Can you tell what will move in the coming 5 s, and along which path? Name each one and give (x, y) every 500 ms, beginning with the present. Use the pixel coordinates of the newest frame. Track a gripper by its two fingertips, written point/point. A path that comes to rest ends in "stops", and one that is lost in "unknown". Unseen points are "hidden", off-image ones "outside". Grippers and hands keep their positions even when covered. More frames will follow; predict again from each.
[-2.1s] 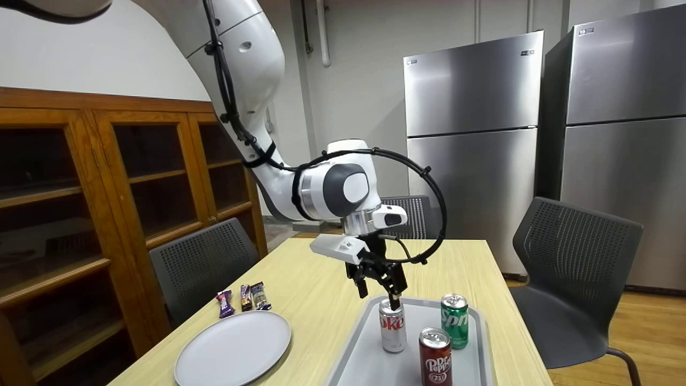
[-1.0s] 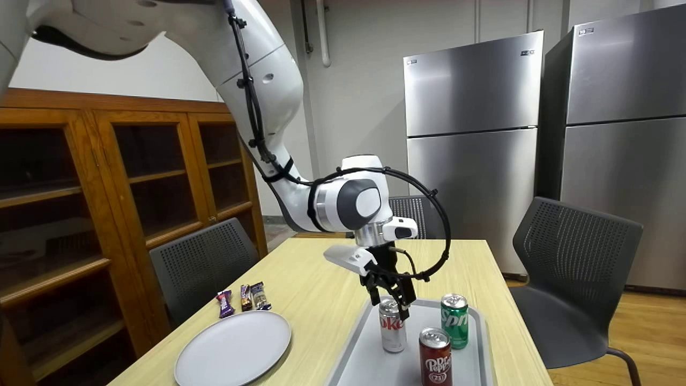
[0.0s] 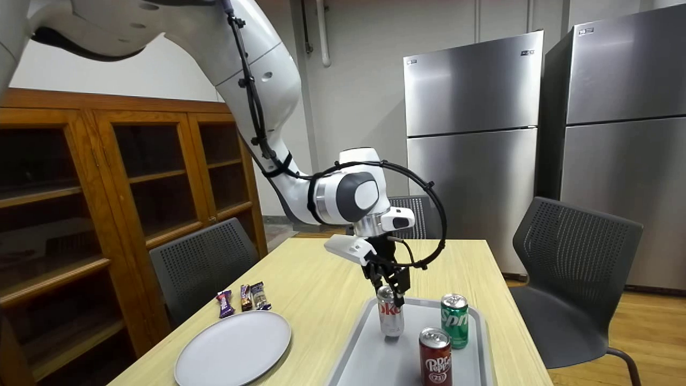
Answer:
silver Diet Coke can: (390, 311) (365, 294) (320, 283) (286, 289) (251, 295) (218, 302) (216, 308) (220, 315) (224, 318) stops
gripper: (400, 305)/(382, 297) (375, 288)/(357, 282) (331, 275)/(312, 271) (277, 273)/(259, 271) (241, 279)/(222, 278) (228, 291)/(208, 291) (226, 298)/(206, 299) (232, 299)/(207, 301) (250, 283)/(222, 285) (285, 268)/(258, 269) (328, 269)/(301, 268)

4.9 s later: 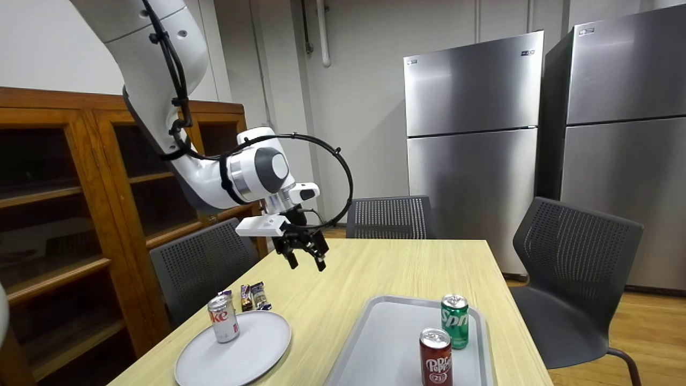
red Dr Pepper can: (436, 359) (436, 359) (436, 359) (436, 359) (436, 359) (436, 359) (436, 359) (436, 358) (434, 345) (415, 318) (382, 298)
gripper: (322, 268)/(295, 267) (363, 276)/(335, 272) (406, 294)/(375, 284) (432, 312)/(399, 297) (433, 334)/(402, 312) (439, 345)/(411, 321) (446, 354)/(419, 329) (449, 356)/(426, 337) (447, 344)/(427, 330) (429, 309)/(408, 300) (393, 286)/(373, 281)

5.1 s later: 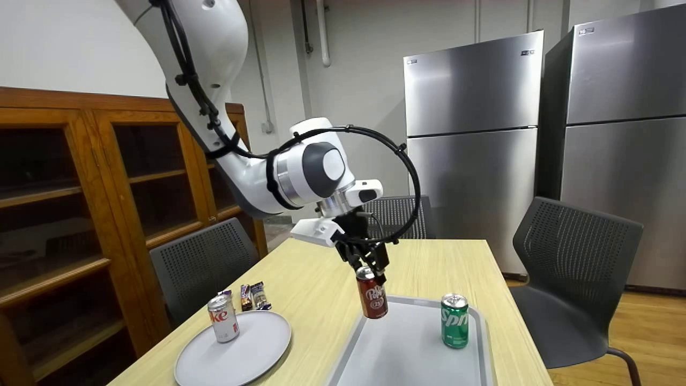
red Dr Pepper can: (372, 293) (320, 287) (275, 291) (253, 301) (254, 310) (257, 313) (259, 315) stops
gripper: (381, 282)/(362, 278) (330, 276)/(313, 273) (281, 279)/(266, 277) (261, 289)/(246, 287) (262, 299)/(247, 297) (266, 301)/(251, 299) (270, 297)/(250, 294) (286, 277)/(266, 273) (318, 267)/(298, 263) (363, 272)/(339, 265) (400, 280)/(373, 269)

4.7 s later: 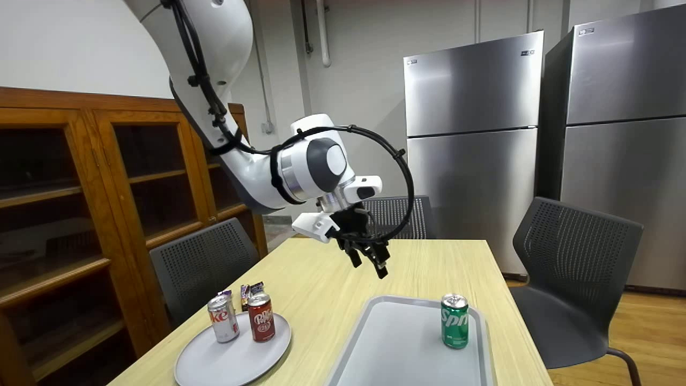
green Sprite can: (454, 322) (454, 322) (454, 322) (454, 322) (454, 322) (454, 321) (453, 319) (452, 315) (436, 303) (404, 295) (355, 293)
gripper: (383, 275)/(358, 266) (410, 285)/(383, 272) (427, 298)/(400, 281) (443, 306)/(417, 287) (456, 312)/(430, 294) (465, 315)/(439, 298) (468, 316)/(446, 302) (467, 313)/(449, 302) (457, 300)/(440, 290) (419, 290)/(402, 282) (367, 287)/(352, 281)

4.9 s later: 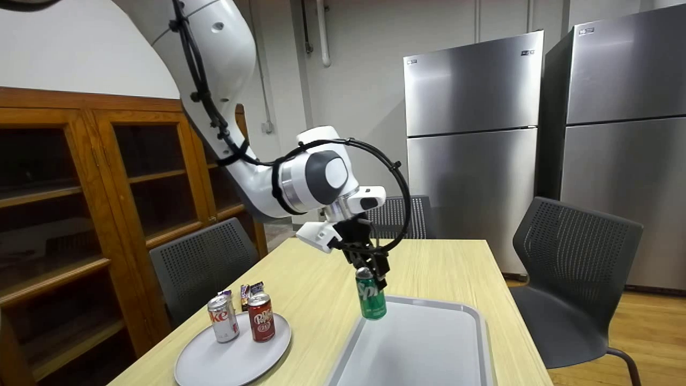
green Sprite can: (371, 293) (310, 295) (250, 310) (220, 320) (211, 325) (212, 328) (217, 329) (223, 333) (225, 339) (223, 347) (223, 347)
gripper: (383, 287)/(367, 281) (323, 286)/(309, 280) (260, 300)/(249, 293) (226, 312)/(216, 305) (221, 318)/(210, 311) (223, 319)/(212, 312) (228, 320)/(217, 313) (234, 326)/(223, 318) (236, 331)/(226, 323) (236, 329)/(223, 319) (241, 306)/(225, 297)

